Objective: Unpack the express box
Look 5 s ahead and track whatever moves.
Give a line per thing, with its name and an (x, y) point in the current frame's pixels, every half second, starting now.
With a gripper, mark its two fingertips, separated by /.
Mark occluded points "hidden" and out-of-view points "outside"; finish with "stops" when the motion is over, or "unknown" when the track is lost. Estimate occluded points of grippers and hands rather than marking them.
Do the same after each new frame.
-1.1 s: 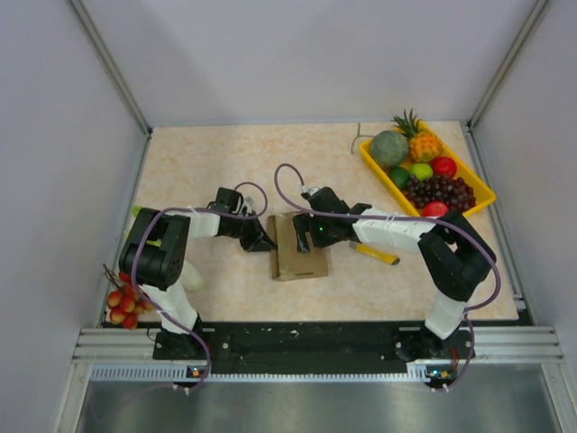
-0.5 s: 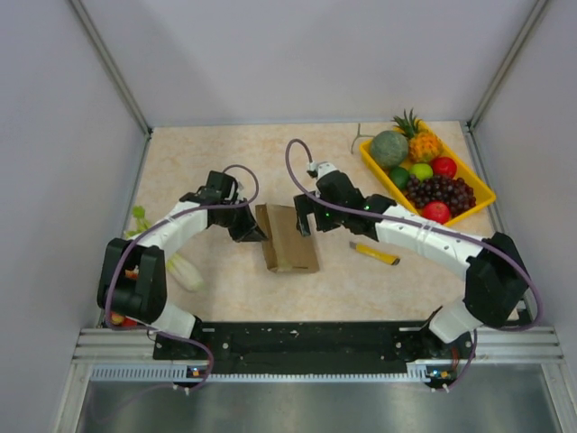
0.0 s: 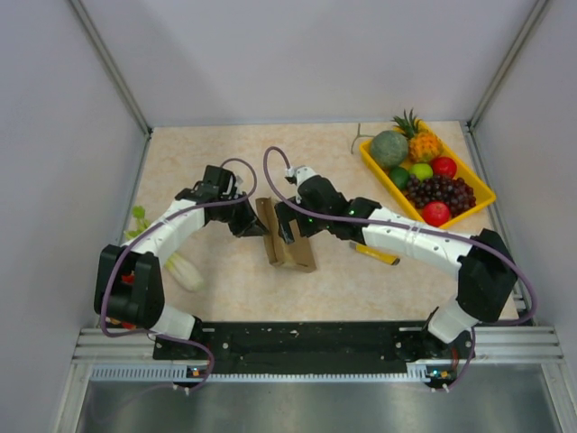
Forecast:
brown cardboard box: (286, 235) (284, 231) (289, 232) (294, 237) (290, 242) (285, 244) (283, 243) (281, 242) (282, 239) (281, 219) (283, 214)
white tube with red cap: hidden hidden (289, 239) (291, 244) (291, 248) (290, 249) (290, 248) (291, 242) (305, 220) (342, 212) (342, 216)
robot's left gripper: (268, 233)/(268, 233) (269, 225)/(269, 225) (271, 219)/(271, 219) (271, 221)/(271, 221) (257, 238)/(260, 237) (246, 248)/(250, 246) (246, 248)/(250, 246) (245, 245)/(249, 243) (247, 235)/(248, 234) (250, 211)/(250, 211) (235, 210)/(257, 199)
robot's right gripper: (280, 233)/(307, 220) (282, 235)/(308, 223) (299, 227)/(326, 220) (305, 226)/(328, 221) (305, 240)/(320, 236) (287, 254)/(305, 249) (289, 251)/(295, 250) (288, 248)/(297, 245) (302, 218)/(311, 216) (339, 215)/(348, 214) (331, 216)/(358, 214)

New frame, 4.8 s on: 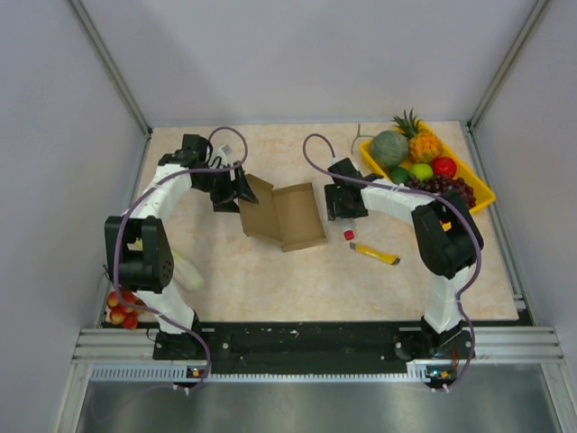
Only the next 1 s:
robot's left gripper: (240, 210)/(257, 201) (213, 191)/(240, 183) (196, 221)/(224, 215)
robot's right gripper: (334, 218)/(353, 216) (342, 185)/(375, 185) (392, 213)/(427, 217)

